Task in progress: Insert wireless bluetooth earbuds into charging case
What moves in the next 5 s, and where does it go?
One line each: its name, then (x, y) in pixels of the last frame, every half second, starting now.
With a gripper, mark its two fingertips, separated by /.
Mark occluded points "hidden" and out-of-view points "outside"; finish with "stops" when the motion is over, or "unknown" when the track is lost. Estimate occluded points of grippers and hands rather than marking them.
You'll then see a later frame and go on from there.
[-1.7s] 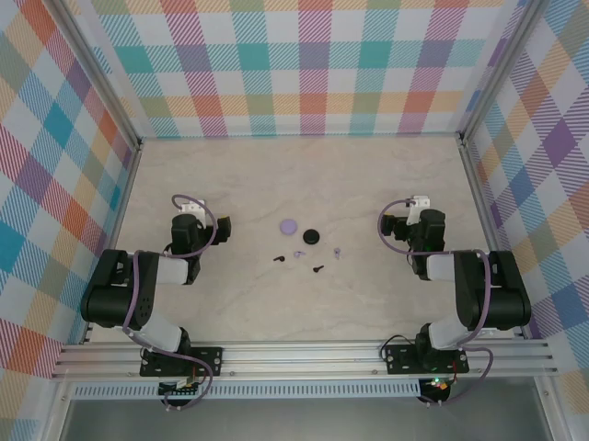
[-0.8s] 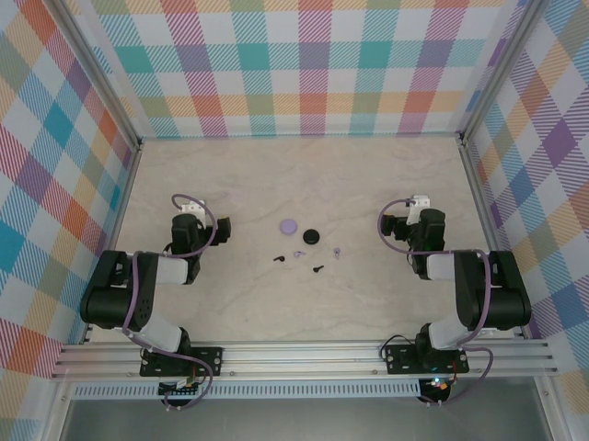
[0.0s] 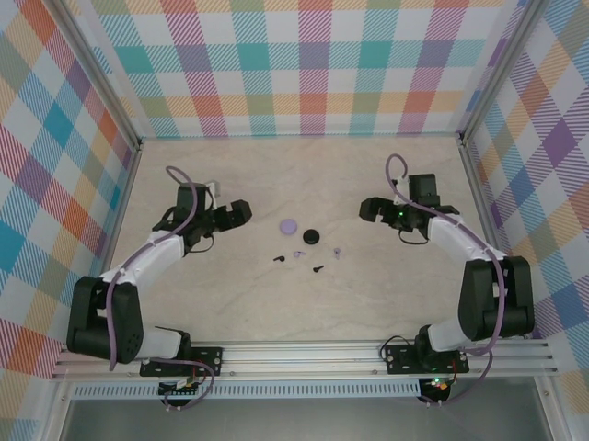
robot's left gripper: (221, 217)/(247, 211) (257, 233)/(270, 229) (284, 233)/(293, 230) (290, 236)/(298, 232) (284, 234)/(293, 231) (278, 223)/(286, 221) (271, 224)/(284, 219) (278, 225)/(290, 217) (282, 226)/(292, 220) stops
robot's right gripper: (366, 212)/(393, 218) (311, 212)/(325, 212) (301, 208)/(308, 208) (296, 210)/(303, 211) (295, 217)/(302, 218) (297, 221)/(303, 222) (296, 216)/(304, 218) (295, 214)/(302, 215) (297, 216)/(301, 216) stops

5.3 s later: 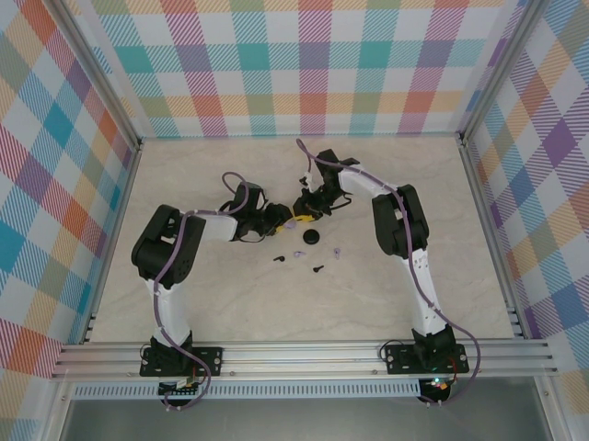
purple round charging case: (288, 222) (286, 220) (291, 206) (297, 189) (304, 173) (307, 175) (306, 173) (304, 173) (303, 173) (301, 182) (297, 202)
robot's left gripper: (288, 223)/(294, 218) (289, 222)/(292, 220) (287, 186)/(291, 186) (300, 169)/(302, 171) (307, 170)/(308, 172) (310, 171)/(312, 174) (309, 170)/(311, 172) (308, 169)/(311, 172) (306, 169)/(310, 173) (305, 173)/(307, 174) (297, 205)/(300, 204)
robot's right gripper: (296, 219)/(300, 220) (302, 219)/(310, 221) (315, 188)/(326, 188) (313, 187)/(317, 182) (311, 186)/(313, 180) (310, 180)/(311, 176) (310, 178)/(311, 176) (310, 177)/(311, 176) (310, 177)/(311, 176) (312, 178)/(316, 174) (315, 193)/(326, 194)

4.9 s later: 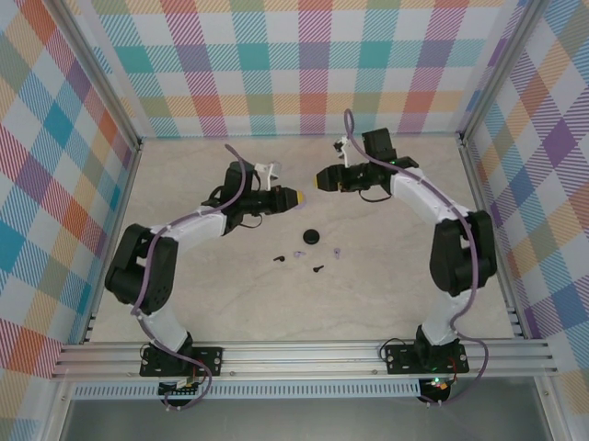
purple round charging case: (297, 200) (295, 209) (293, 217) (293, 218) (290, 202) (294, 179) (303, 170) (310, 175) stops
robot's left gripper: (299, 197)/(301, 197) (294, 215)/(298, 214) (290, 215)/(299, 212) (290, 216)/(297, 214) (288, 211)/(291, 209) (292, 162)/(294, 162) (306, 166)/(308, 168) (309, 170)/(310, 173) (311, 172)/(312, 175) (309, 172)/(313, 182) (311, 175)/(313, 182)
robot's right gripper: (316, 184)/(327, 183) (314, 212)/(322, 215) (306, 209)/(313, 212) (305, 214)/(312, 217) (312, 212)/(319, 216) (327, 172)/(333, 171) (314, 181)/(316, 174) (313, 181)/(313, 177) (313, 182)/(314, 179) stops

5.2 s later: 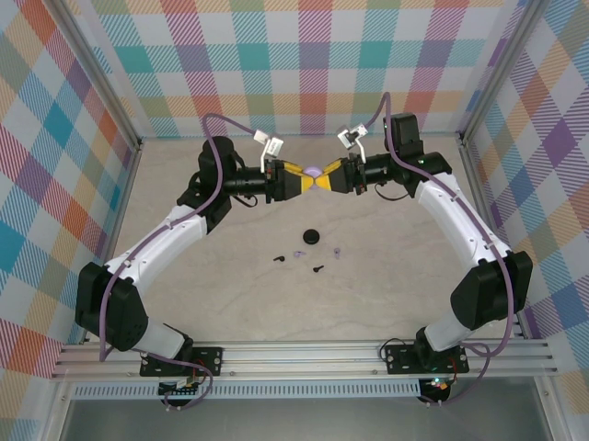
purple round charging case: (313, 177) (312, 177) (313, 175) (313, 175) (313, 176) (313, 180) (315, 185) (317, 190) (318, 193) (318, 196) (315, 199)
robot's left gripper: (312, 176)/(314, 182) (313, 176)/(315, 183) (313, 175)/(315, 181) (314, 176)/(315, 179) (314, 174)/(316, 177) (312, 180)/(314, 185) (319, 189)/(319, 194) (318, 193)/(319, 198) (319, 197)/(319, 202) (319, 197)/(320, 203) (314, 203)/(315, 208)
robot's right gripper: (318, 181)/(318, 179) (318, 180)/(318, 178) (317, 179)/(317, 177) (318, 178)/(319, 175) (317, 183)/(322, 174) (328, 186)/(338, 171) (323, 192)/(330, 178) (325, 189)/(333, 175) (327, 182)/(338, 168) (347, 181)/(365, 172) (348, 223)/(366, 222)

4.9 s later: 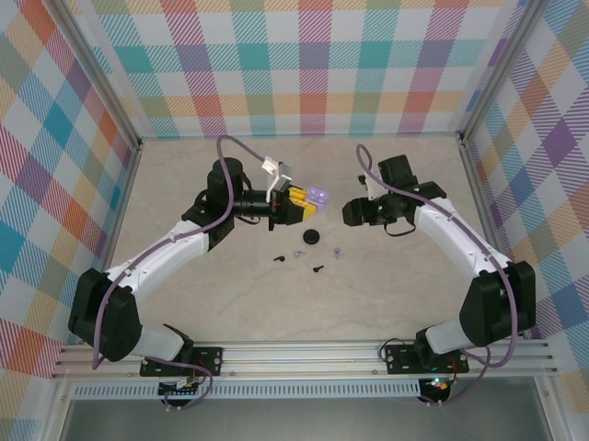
purple round charging case: (316, 199) (312, 198) (311, 198) (311, 199) (311, 199) (311, 199) (311, 199) (311, 199) (310, 197) (309, 189) (306, 191)
purple earbud: (337, 253) (337, 253) (337, 253) (337, 253) (337, 253) (337, 253) (337, 253) (337, 253) (348, 249) (346, 236) hidden
robot's left gripper: (315, 202)/(316, 208) (312, 202)/(313, 207) (311, 202)/(312, 207) (311, 202)/(312, 207) (311, 202)/(312, 208) (311, 203)/(312, 208) (311, 203)/(312, 209) (311, 202)/(312, 208) (310, 200)/(311, 205) (309, 192)/(311, 197) (305, 193)/(308, 197)
robot's right gripper: (349, 217)/(368, 215) (338, 241)/(351, 241) (337, 244)/(348, 244) (334, 250)/(345, 249) (336, 252)/(346, 251) (335, 252)/(344, 251) (337, 252)/(345, 251) (339, 251)/(345, 250) (348, 246)/(353, 246) (348, 232)/(352, 233) (345, 218)/(350, 219)

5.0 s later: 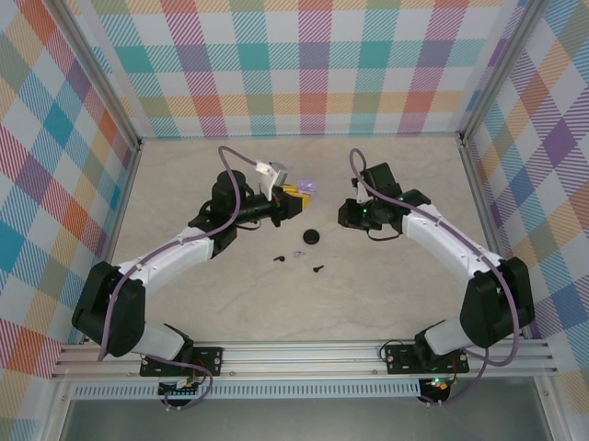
purple earbud: hidden hidden (328, 196) (325, 193) (320, 191) (319, 190) (317, 191) (316, 192) (316, 192) (314, 193) hidden
robot's right gripper: (345, 219)/(350, 219) (337, 202)/(341, 202) (334, 190)/(338, 191) (327, 188)/(331, 189) (323, 185)/(327, 185) (321, 184)/(326, 184) (320, 185)/(325, 185) (319, 186)/(323, 186) (318, 186)/(323, 186) (317, 186)/(322, 186) (314, 190)/(320, 190)

